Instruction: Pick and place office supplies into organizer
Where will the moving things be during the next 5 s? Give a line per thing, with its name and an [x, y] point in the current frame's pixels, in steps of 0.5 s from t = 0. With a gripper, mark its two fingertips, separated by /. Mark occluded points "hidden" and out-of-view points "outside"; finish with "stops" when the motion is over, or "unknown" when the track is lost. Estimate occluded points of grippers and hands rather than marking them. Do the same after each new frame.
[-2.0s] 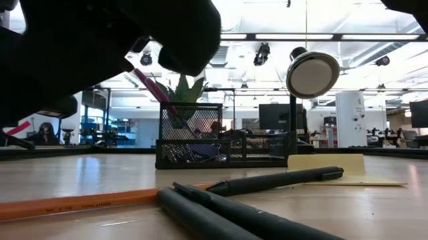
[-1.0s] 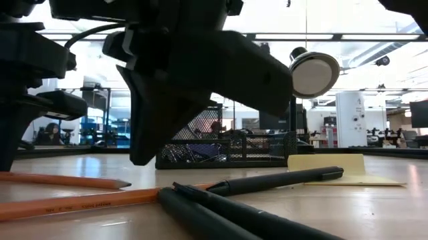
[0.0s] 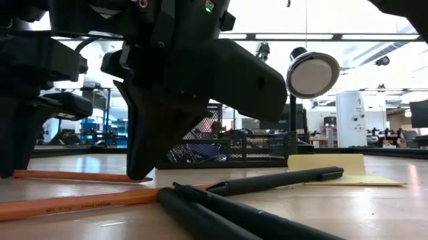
orange pencil: [82, 177] [78, 177] [78, 177] [79, 172] [79, 165] [67, 161] [67, 161] [67, 161] [67, 161] [79, 143] [136, 67]
robot's left gripper: [16, 171]/[12, 171] [12, 171]/[8, 171] [11, 171]/[8, 171] [17, 166]/[14, 166] [41, 139]/[28, 140] [45, 119]/[18, 118] [26, 130]/outside [22, 145]/outside [9, 145]/[6, 145] [23, 132]/[22, 132] [88, 58]/[88, 58]
robot's right gripper: [136, 176]/[136, 176] [153, 171]/[153, 171] [141, 172]/[141, 172] [137, 179]/[137, 179] [125, 181]/[125, 181] [122, 183]/[122, 183] [122, 183]/[122, 183] [122, 183]/[122, 183] [122, 183]/[122, 183] [127, 97]/[127, 97] [210, 24]/[210, 24]

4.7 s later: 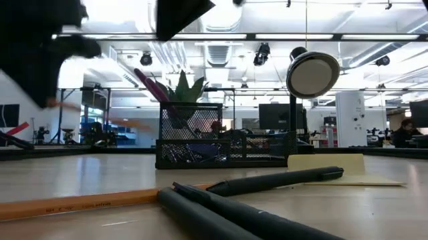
orange pencil: [100, 115] [160, 35] [163, 70] [169, 97] [177, 108] [180, 110] stops
robot's left gripper: [48, 107]/[47, 107] [110, 38]/[110, 39] [128, 51]/[128, 52] [141, 72]/[140, 73] [156, 73]/[155, 73] [159, 64]/[149, 72] [97, 32]/[87, 23] [3, 37]/outside outside outside outside
robot's right gripper: [159, 43]/[159, 43] [226, 11]/[226, 11] [263, 31]/[263, 31] [357, 71]/[357, 71] [352, 88]/[352, 88] [345, 88]/[345, 88] [266, 111]/[266, 111] [211, 124]/[211, 124] [273, 127]/[273, 127] [272, 139]/[272, 139] [281, 162]/[281, 162]

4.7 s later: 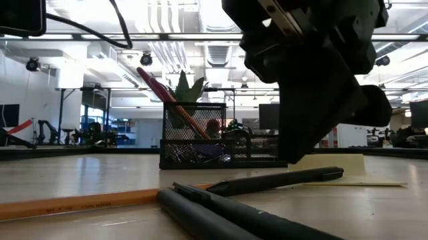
orange pencil: [110, 199] [110, 199] [110, 199] [111, 184] [113, 160] [114, 155] [114, 155] [114, 155] [113, 155] [114, 145] [124, 88]
black pen: [275, 181] [275, 181] [281, 182] [286, 183] stops
robot's left gripper: outside outside outside outside outside outside outside outside outside outside [52, 46]/[52, 46]
robot's right gripper: [284, 163]/[284, 163] [279, 165]/[279, 165] [281, 181]/[281, 181] [277, 179]/[277, 179] [261, 180]/[261, 180] [259, 186]/[259, 186] [257, 186]/[257, 186] [256, 187]/[256, 187] [253, 186]/[253, 186] [251, 179]/[251, 179] [228, 34]/[228, 34]

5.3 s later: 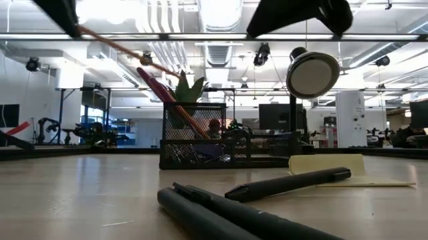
orange pencil: [130, 53] [158, 69] [182, 82] [187, 87] [186, 97] [185, 107] stops
robot's left gripper: [74, 37]/[74, 37] [113, 40]/[113, 40] [149, 51]/[148, 52] [160, 49]/[157, 51] [158, 31]/[148, 38] outside outside outside outside outside outside
robot's right gripper: [249, 34]/[249, 34] [260, 58]/[260, 58] [261, 60]/[261, 60] [261, 60]/[261, 60] [261, 61]/[261, 61] [253, 69]/[253, 69] [245, 90]/[246, 90] [353, 63]/[353, 63] outside outside outside

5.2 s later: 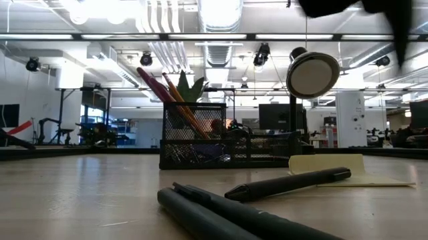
black pen: [287, 184] [287, 184] [288, 184] [291, 184] [302, 160] [270, 84] [239, 71] [225, 85] [212, 113] [205, 121] [203, 123]
yellow sticky notes: [342, 171] [342, 171] [343, 172] [335, 171] [330, 169] stops
robot's right gripper: outside/[412, 75] [308, 148]/[272, 139] [356, 180]/[322, 172] [345, 192]/[325, 187] [349, 172]/[343, 171] [301, 74]/[296, 73] [254, 57]/[252, 55] [235, 70]/[232, 68] [230, 94]/[225, 91] [213, 82]/[204, 71] [216, 4]/[228, 28]

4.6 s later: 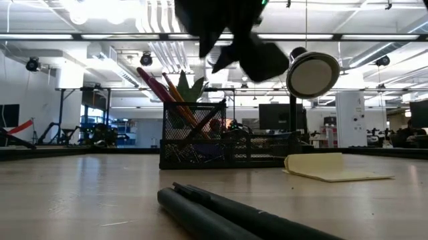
black pen: [257, 221] [257, 221] [261, 221] [281, 215] [313, 197] [264, 191] [248, 190] [247, 189] [222, 142] [190, 84] [171, 49]
black pen with white logo: [207, 222] [207, 222] [216, 223] [251, 219] [308, 204] [273, 201] [261, 201] [264, 207] stops
robot's left gripper: outside outside outside [46, 7]/outside [45, 14]/outside [46, 11]/outside [46, 7]/outside [46, 4]/outside [46, 6]/outside [46, 6]/outside outside
robot's right gripper: [213, 72]/[203, 59] [212, 14]/[230, 41] [225, 157]/[256, 164] [190, 228]/[227, 223] [247, 209]/[259, 204] [212, 130]/[213, 130] [180, 103]/[193, 109] [184, 183]/[205, 176] [188, 198]/[199, 192] [156, 157]/[157, 157] [170, 6]/[170, 6]

